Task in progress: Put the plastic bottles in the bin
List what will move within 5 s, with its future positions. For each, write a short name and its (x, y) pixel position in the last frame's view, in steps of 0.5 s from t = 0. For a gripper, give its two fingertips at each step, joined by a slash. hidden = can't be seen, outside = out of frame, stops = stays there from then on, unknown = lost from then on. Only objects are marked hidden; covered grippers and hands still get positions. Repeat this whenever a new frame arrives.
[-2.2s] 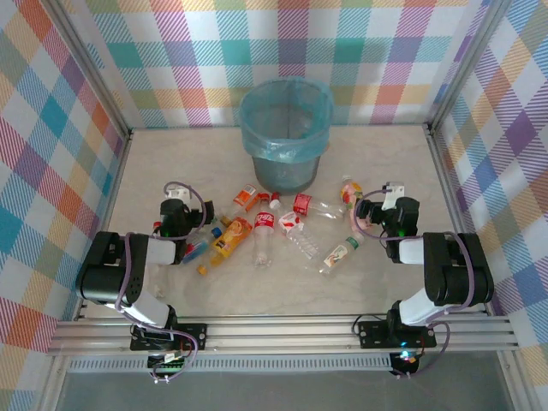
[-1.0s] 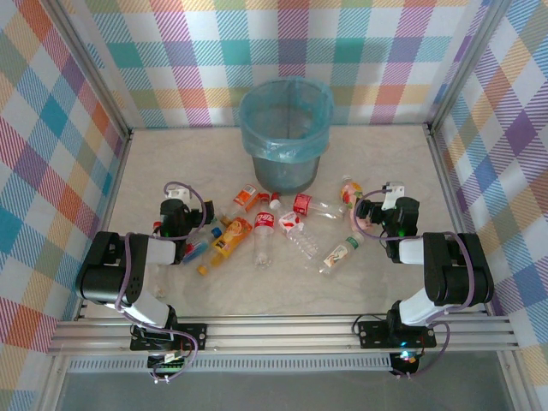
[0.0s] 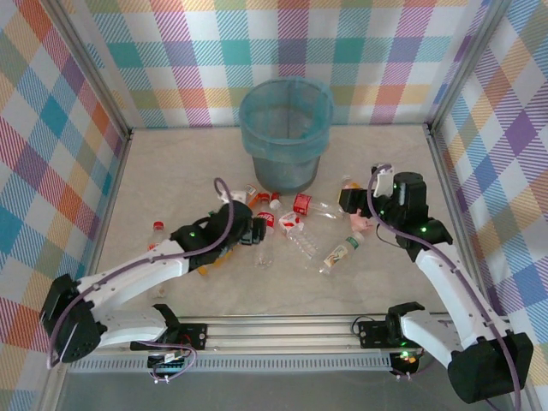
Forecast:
clear Coca-Cola bottle: (264, 231) (264, 231) (264, 231) (260, 226) (254, 218) (235, 206) (240, 208) (245, 209) (247, 170) (253, 130) (267, 128)
robot's left gripper: (230, 218)/(257, 220) (246, 237)/(272, 238) (251, 246)/(275, 247) (256, 245)/(272, 246) (244, 237)/(259, 239) (223, 232)/(235, 240) (235, 230)/(245, 241) (234, 231)/(245, 242) (218, 220)/(243, 245) (192, 202)/(225, 217) (190, 209)/(225, 218)
robot's right gripper: (342, 192)/(362, 192) (331, 198)/(351, 197) (327, 187)/(349, 185) (330, 179)/(356, 175) (327, 168)/(350, 161) (285, 166)/(290, 151) (258, 166)/(264, 153) (257, 165)/(258, 162) (258, 144)/(260, 139) (283, 52)/(291, 46) (284, 84)/(291, 81)

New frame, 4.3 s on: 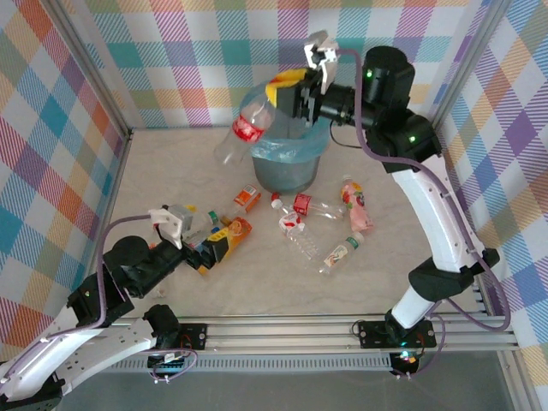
clear Coca-Cola bottle: (247, 130) (262, 129) (276, 128) (283, 143) (289, 146) stops
orange juice bottle: (226, 243) (226, 243) (226, 243) (226, 243) (226, 243) (226, 243) (226, 243) (229, 240) (232, 235) (235, 230) (241, 223)
robot's left gripper: (198, 209)/(229, 228) (193, 206)/(228, 216) (182, 211)/(217, 217) (178, 216)/(214, 220) (179, 217)/(216, 222) (198, 228)/(231, 236) (209, 241)/(235, 247) (215, 249)/(238, 255) (218, 254)/(238, 260) (222, 244)/(238, 250) (236, 220)/(250, 230)
robot's right gripper: (270, 87)/(276, 81) (289, 62)/(297, 58) (274, 105)/(280, 102) (274, 122)/(282, 118) (276, 101)/(296, 94) (280, 128)/(297, 119) (288, 167)/(305, 160) (291, 171)/(307, 163) (291, 172)/(308, 163) (294, 171)/(310, 161) (270, 188)/(279, 171)

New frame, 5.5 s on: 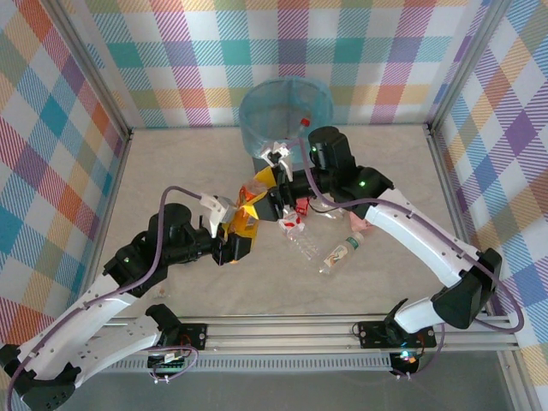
orange juice bottle: (245, 218) (244, 215) (245, 184) (283, 102) (317, 96) (309, 116) (301, 138) (298, 153) stops
robot's left gripper: (244, 224)/(255, 236) (237, 220)/(252, 236) (215, 212)/(239, 234) (202, 209)/(230, 224) (213, 201)/(242, 211) (216, 202)/(245, 209) (214, 202)/(244, 208) (205, 207)/(236, 210) (192, 216)/(224, 215) (222, 228)/(249, 227) (274, 235)/(303, 231)
robot's right gripper: (246, 207)/(251, 186) (243, 202)/(245, 188) (244, 176)/(249, 160) (281, 91)/(297, 76) (315, 83)/(333, 74) (301, 106)/(316, 99) (291, 118)/(307, 109) (284, 112)/(303, 100) (272, 95)/(293, 78) (269, 152)/(287, 136) (311, 171)/(336, 156)

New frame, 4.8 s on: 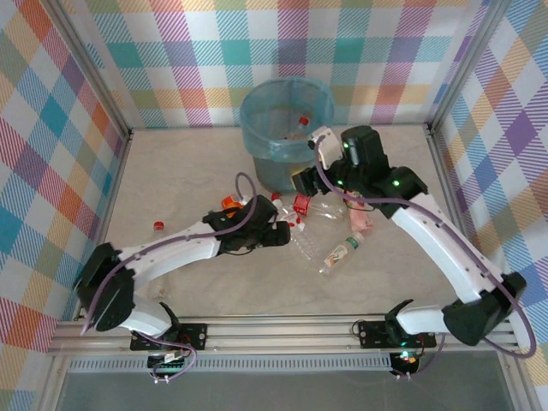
clear water bottle with white cap and red-white label: (296, 230) (296, 230) (297, 230) (283, 227) (266, 213) (256, 196) (263, 193) (267, 194) (265, 157) (268, 129) (274, 123)
robot's left gripper: (255, 235)/(284, 233) (288, 239)/(317, 234) (293, 244)/(315, 240) (284, 246)/(303, 243) (267, 228)/(285, 226) (252, 214)/(269, 218) (255, 211)/(271, 223) (255, 212)/(272, 227) (239, 207)/(266, 228) (200, 209)/(230, 226) (190, 220)/(222, 232)
robot's right gripper: (295, 175)/(316, 160) (321, 166)/(348, 151) (316, 168)/(343, 153) (310, 166)/(335, 152) (290, 169)/(308, 152) (273, 168)/(284, 152) (261, 164)/(270, 150) (259, 164)/(264, 157) (258, 131)/(263, 124) (269, 61)/(279, 54) (262, 95)/(270, 90)

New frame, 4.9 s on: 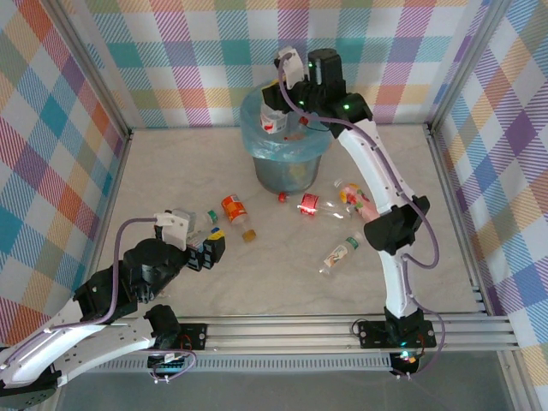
clear water bottle with white cap and red-white label: (274, 122) (272, 125) (270, 128) (271, 117) (273, 125) (272, 136) stops
clear tea bottle with green and cream label: (341, 253) (341, 253) (341, 253) (341, 253) (341, 253) (341, 253) (341, 253) (341, 253) (338, 251) (334, 248) (316, 216)
robot's left gripper: (191, 219)/(222, 231) (189, 223)/(220, 233) (191, 223)/(223, 234) (190, 223)/(222, 233) (186, 224)/(218, 233) (190, 226)/(221, 234) (244, 230)/(271, 243) (314, 240)/(333, 264) (325, 253)/(339, 271) (322, 252)/(333, 266) (297, 217)/(311, 229)
robot's right gripper: (263, 91)/(271, 86) (260, 115)/(267, 110) (257, 119)/(265, 113) (269, 96)/(274, 94) (267, 96)/(279, 93) (267, 95)/(279, 92) (303, 92)/(321, 88) (358, 185)/(378, 190) (369, 223)/(390, 232) (368, 210)/(388, 218) (332, 161)/(347, 165)

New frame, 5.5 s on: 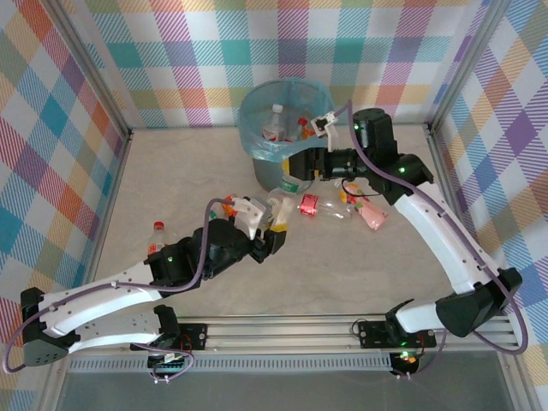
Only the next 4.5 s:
clear tea bottle with green and cream label: (283, 199) (276, 191) (271, 148) (281, 118) (281, 136) (283, 144) stops
robot's left gripper: (269, 213)/(284, 224) (263, 211)/(280, 223) (232, 203)/(264, 223) (216, 210)/(250, 225) (213, 211)/(247, 224) (206, 212)/(242, 223) (200, 221)/(235, 222) (229, 222)/(257, 216) (235, 232)/(261, 225) (243, 231)/(257, 227)
robot's right gripper: (284, 165)/(296, 164) (274, 170)/(280, 168) (276, 99)/(286, 95) (277, 92)/(287, 87) (264, 125)/(277, 119) (261, 123)/(273, 117) (275, 97)/(290, 90) (296, 169)/(312, 165) (301, 168)/(318, 164) (301, 170)/(318, 166)

